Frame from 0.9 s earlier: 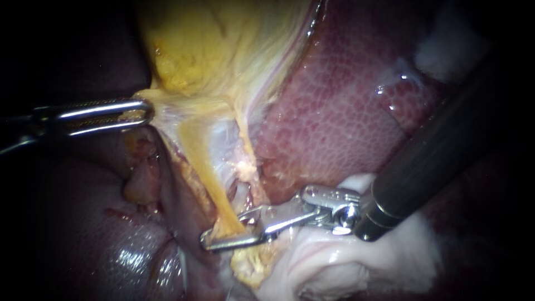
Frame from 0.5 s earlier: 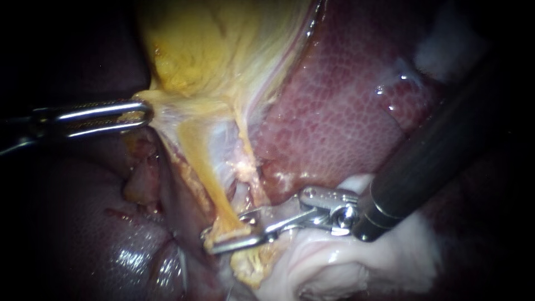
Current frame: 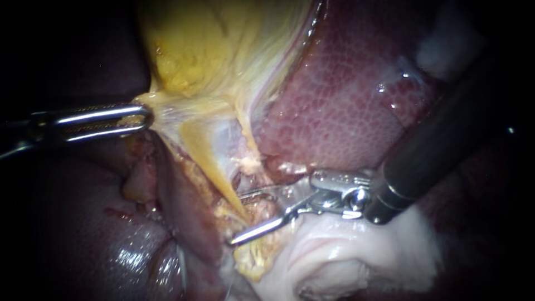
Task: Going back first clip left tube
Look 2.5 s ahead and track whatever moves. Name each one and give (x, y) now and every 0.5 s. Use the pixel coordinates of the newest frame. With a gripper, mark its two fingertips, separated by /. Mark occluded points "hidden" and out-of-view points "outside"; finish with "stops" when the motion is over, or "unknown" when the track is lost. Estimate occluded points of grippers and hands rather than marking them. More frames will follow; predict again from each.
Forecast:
yellow gallbladder: (224, 63) (224, 63) (225, 64) (228, 64) (245, 65) (259, 65)
yellow cystic duct: (216, 176) (211, 180) (211, 180) (213, 180) (239, 183) (258, 185)
left gripper: (150, 111)/(152, 119) (150, 113)/(151, 120) (150, 114)/(151, 120) (153, 116)/(155, 122) (193, 126)/(196, 133) (228, 132)/(230, 139)
right gripper: (217, 203)/(231, 242) (247, 191)/(257, 236) (267, 192)/(282, 235) (303, 158)/(314, 206) (319, 154)/(330, 203) (324, 156)/(336, 205)

